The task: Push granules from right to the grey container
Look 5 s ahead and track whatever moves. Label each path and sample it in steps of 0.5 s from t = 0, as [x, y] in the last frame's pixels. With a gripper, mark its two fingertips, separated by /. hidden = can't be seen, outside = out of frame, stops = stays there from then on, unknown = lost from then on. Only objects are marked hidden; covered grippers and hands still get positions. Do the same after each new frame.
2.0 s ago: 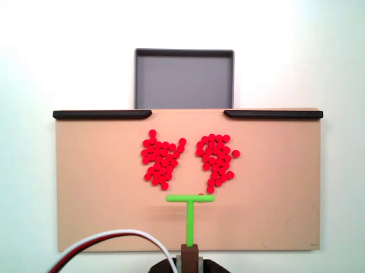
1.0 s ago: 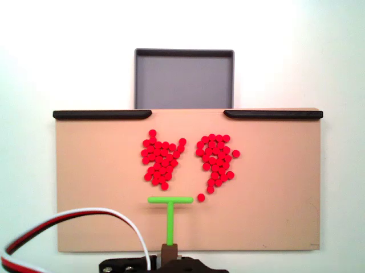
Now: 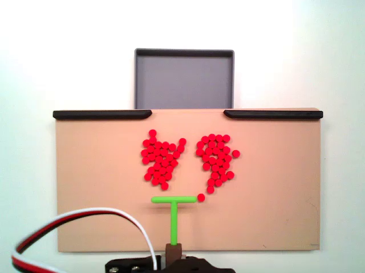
green T-shaped pusher with brown handle: [174, 230] [174, 230] [184, 230] [244, 242] [287, 231] [302, 208] [296, 191] [288, 179] [278, 170] [271, 165] [265, 162]
gripper: [163, 258]/[184, 258] [163, 258]/[184, 258] [176, 257]/[198, 255] [250, 272]/[270, 266] [298, 257]/[315, 242] [321, 233]/[332, 214] [316, 213]/[324, 192] [308, 200]/[316, 179] [298, 190]/[305, 170] [290, 184]/[297, 164] [284, 179]/[291, 159]

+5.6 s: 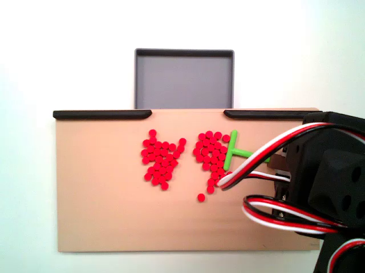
green T-shaped pusher with brown handle: [258, 158] [253, 156] [250, 154] [247, 152] [243, 149] [238, 145] [234, 142] [231, 138] [230, 134] [224, 130] [223, 129]
pile of red granules: [213, 160] [211, 159] [209, 157] [207, 156] [205, 155] [203, 154] [202, 152] [201, 151] [201, 149] [200, 146] [200, 144]
gripper: [277, 173]/[282, 153] [273, 172]/[278, 151] [268, 171]/[274, 150] [264, 170]/[271, 149] [259, 168]/[268, 149] [253, 167]/[263, 148] [247, 164]/[259, 146] [242, 159]/[255, 143] [239, 156]/[253, 141] [231, 152]/[246, 138] [225, 150]/[242, 139]

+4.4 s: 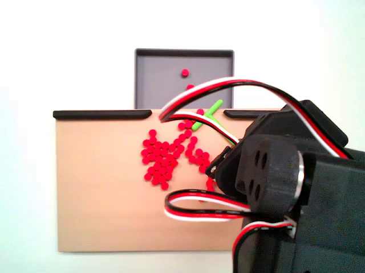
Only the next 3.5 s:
green T-shaped pusher with brown handle: [224, 130] [225, 130] [216, 127] [229, 118] [211, 177] [196, 222] [192, 230] [191, 230]
gripper: [232, 152]/[246, 138] [228, 151]/[244, 139] [217, 148]/[235, 138] [227, 143]/[250, 131] [200, 210]/[225, 208] [183, 252]/[207, 253] [179, 259]/[203, 260] [178, 258]/[202, 260]

